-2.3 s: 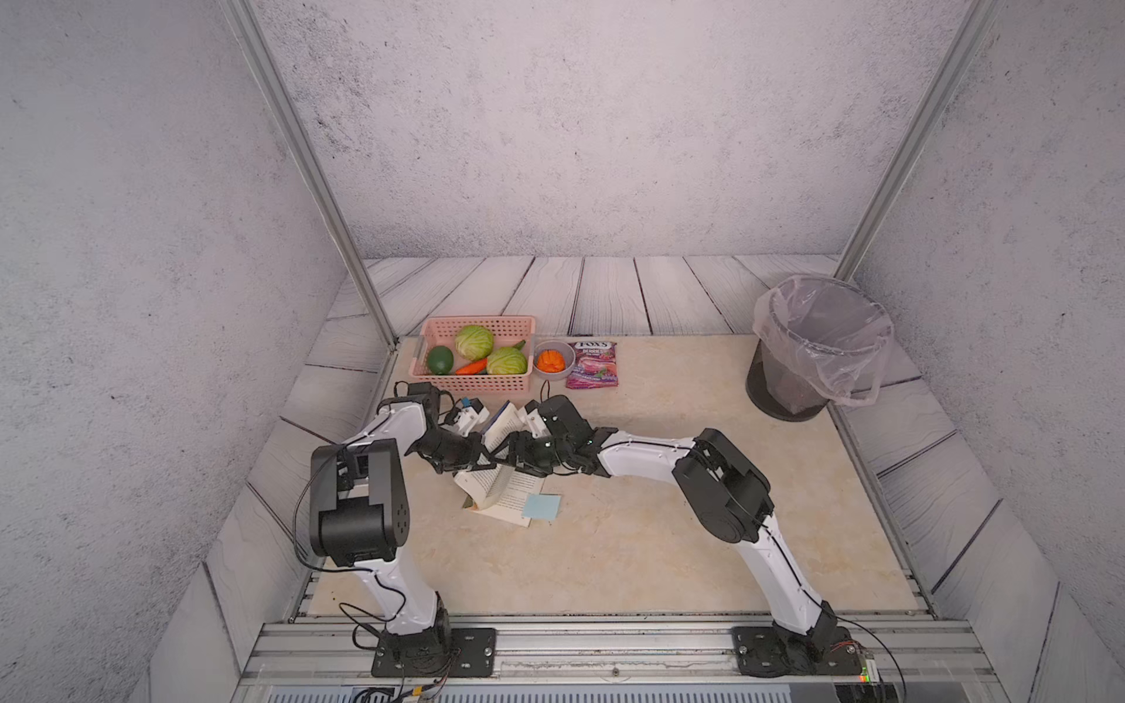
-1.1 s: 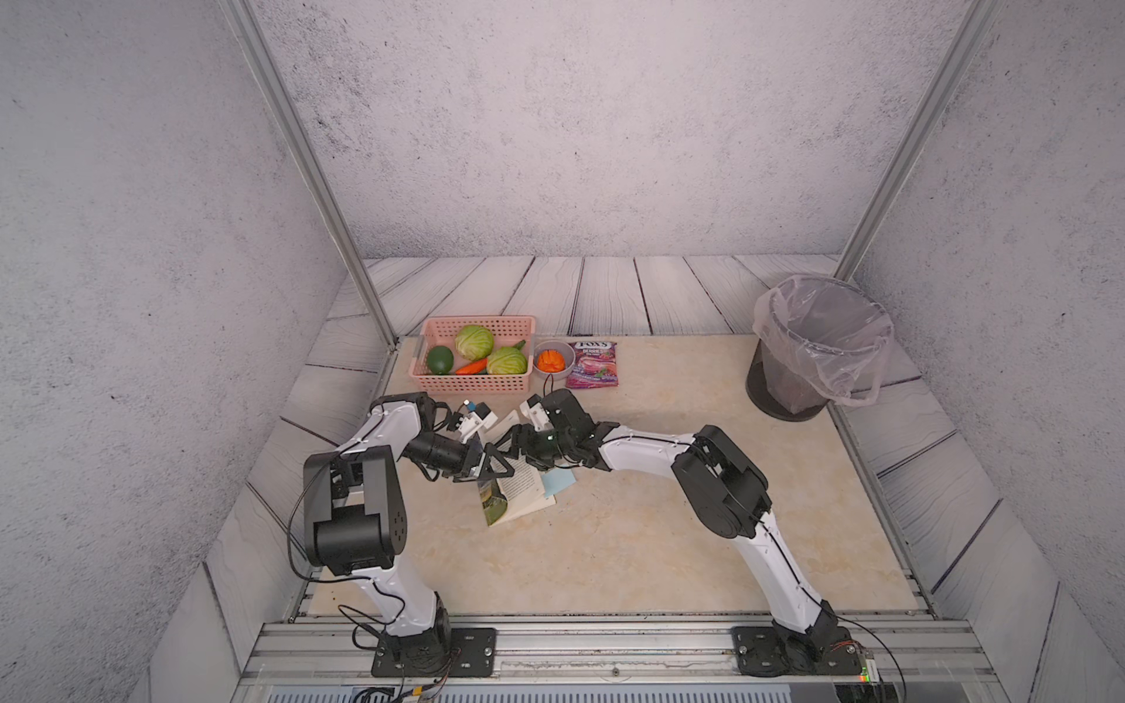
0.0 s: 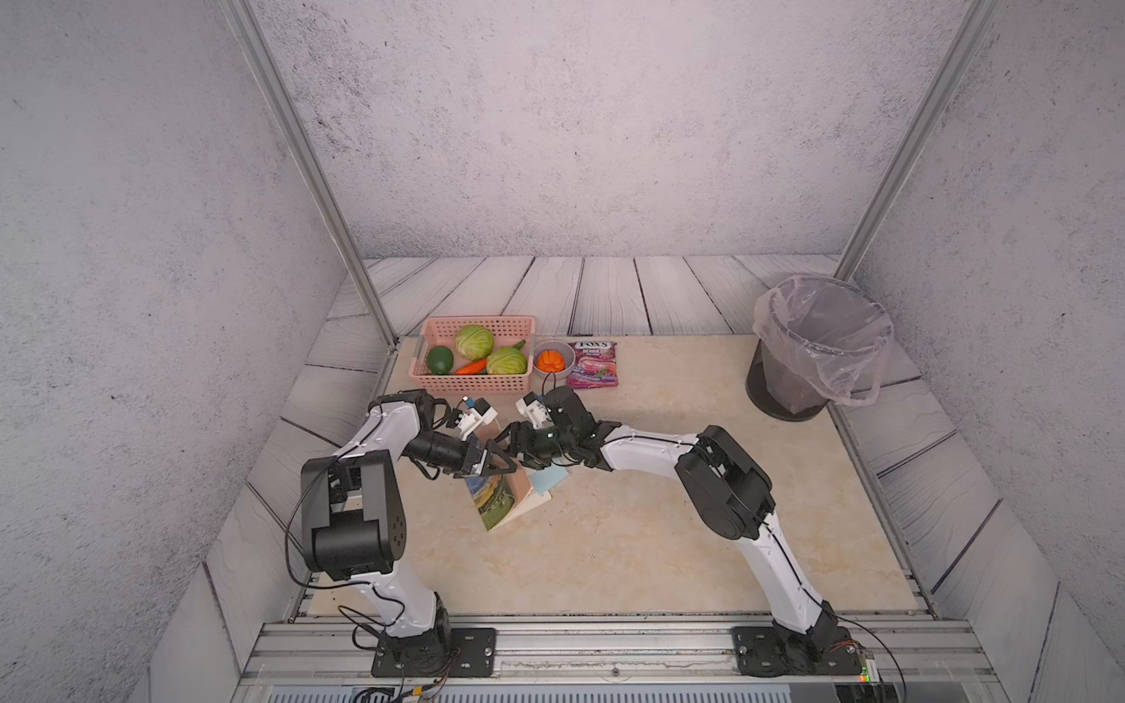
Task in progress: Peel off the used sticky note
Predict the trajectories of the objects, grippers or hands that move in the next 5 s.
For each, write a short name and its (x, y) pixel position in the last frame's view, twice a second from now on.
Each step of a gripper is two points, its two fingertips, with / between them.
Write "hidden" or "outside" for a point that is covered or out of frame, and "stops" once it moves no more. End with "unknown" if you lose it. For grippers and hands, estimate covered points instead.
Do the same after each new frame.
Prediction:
Animal Farm paperback book: (501, 475) (499, 476) (497, 477) (497, 478) (499, 478) (510, 475) (513, 477) (514, 479) (516, 481) (520, 482) (525, 484)
light blue sticky note: (547, 476) (546, 479) (545, 482) (545, 484) (549, 487) (559, 485) (562, 485) (563, 487) (566, 487) stops
robot's left gripper: (496, 470)/(516, 469) (495, 469)/(515, 468) (495, 469)/(515, 469) (495, 470)/(515, 469) (478, 444)/(503, 442) (460, 429)/(496, 421) (474, 431)/(512, 418) (479, 428)/(515, 410) (486, 432)/(521, 413) (495, 425)/(513, 417) (507, 423)/(509, 422)
robot's right gripper: (486, 450)/(503, 460) (487, 454)/(505, 465) (486, 455)/(504, 467) (490, 461)/(508, 472) (510, 474)/(511, 474) (516, 467)/(517, 467) (518, 469)/(519, 469) (517, 470)/(518, 470) (511, 469)/(512, 468) (518, 467)/(519, 466) (520, 467)/(521, 467)

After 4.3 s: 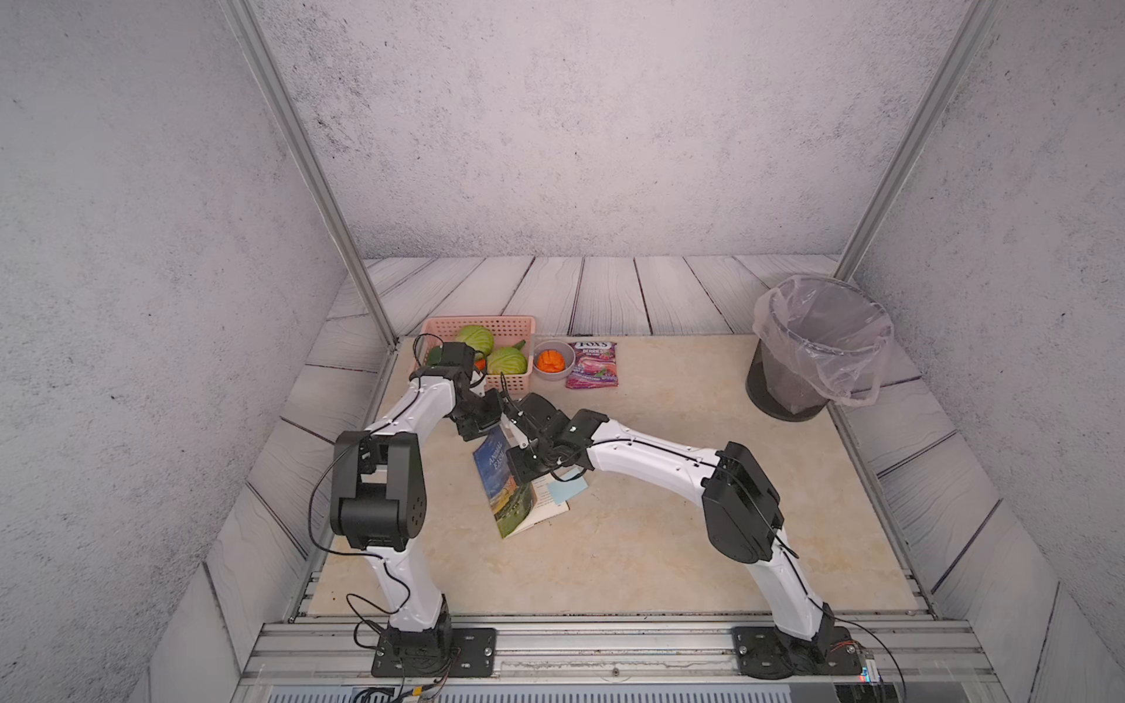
Animal Farm paperback book: (519, 482) (523, 484) (529, 486) (535, 492) (536, 494) (535, 496) (531, 497) (529, 498) stops
light blue sticky note: (568, 487) (571, 491) (574, 497) (580, 511) (582, 515) (580, 518) (578, 519) (577, 520) (577, 519) (584, 515) (633, 490)
robot's left gripper: (491, 428)/(517, 415) (497, 424)/(514, 416) (509, 423)/(510, 423) (515, 428)/(517, 428) (517, 429)/(518, 429) (514, 432)/(516, 431) (512, 439)/(514, 438) (509, 439)/(510, 439) (508, 440)/(509, 440) (503, 443)/(504, 443) (499, 444)/(500, 443)
robot's right gripper: (514, 468)/(515, 467) (519, 466)/(520, 466) (519, 469)/(523, 467) (516, 464)/(538, 458) (562, 507)/(581, 505) (587, 514)/(605, 515) (585, 516)/(603, 518) (584, 519)/(599, 521) (588, 520)/(588, 520) (597, 513)/(598, 513) (638, 489)/(638, 490)

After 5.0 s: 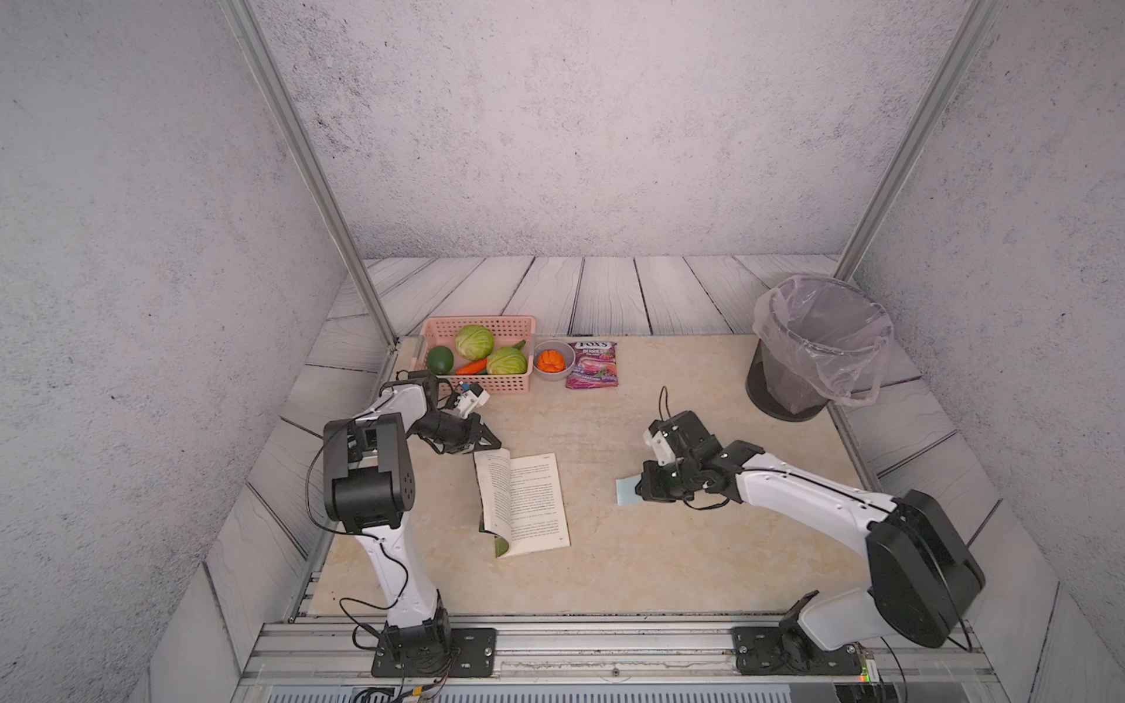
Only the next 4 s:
robot's left gripper: (499, 444)/(500, 443) (501, 438)/(503, 438) (525, 423)/(528, 423) (510, 375)/(542, 383) (467, 370)/(510, 382) (436, 442)/(480, 448) (444, 436)/(485, 439) (439, 427)/(481, 427) (435, 427)/(477, 426)
robot's right gripper: (638, 489)/(638, 490) (790, 332)/(790, 332) (831, 313)/(844, 324) (826, 285)/(868, 314) (786, 356)/(831, 380) (729, 439)/(777, 444) (731, 431)/(774, 430) stops

